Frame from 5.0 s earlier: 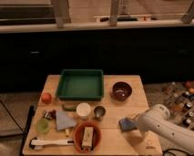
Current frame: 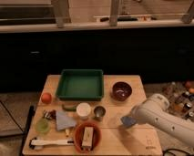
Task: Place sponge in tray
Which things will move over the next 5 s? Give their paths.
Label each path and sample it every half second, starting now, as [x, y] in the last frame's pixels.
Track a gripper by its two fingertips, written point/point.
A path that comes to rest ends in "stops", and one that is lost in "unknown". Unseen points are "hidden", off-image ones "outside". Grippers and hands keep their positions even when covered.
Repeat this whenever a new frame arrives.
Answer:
blue sponge: [129, 121] [126, 119] [123, 117] [121, 115] [118, 114] [115, 112] [113, 110] [110, 108] [107, 106] [105, 104] [102, 102]
small metal cup: [99, 113] [99, 112] [98, 112] [98, 112] [97, 112] [97, 112] [96, 112] [96, 112] [95, 112] stops
robot gripper: [127, 117]/[133, 124] [125, 115]/[130, 122] [122, 113]/[128, 120] [119, 111]/[125, 118] [116, 110]/[122, 116] [113, 108]/[119, 114] [111, 106]/[117, 111] [108, 104]/[114, 109] [105, 103]/[111, 107] [102, 101]/[109, 105] [99, 99]/[106, 103]

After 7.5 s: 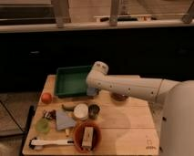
blue sponge: [92, 90] [90, 85] [90, 81] [88, 81] [87, 80] [86, 80] [85, 79] [87, 82] stops
robot gripper: [89, 87]/[97, 91] [87, 82]/[95, 85] [86, 78]/[93, 82] [85, 77]/[92, 81] [84, 77]/[91, 81] [83, 77]/[90, 81] [82, 76]/[89, 80] [80, 72]/[95, 80] [78, 71]/[96, 80] stops

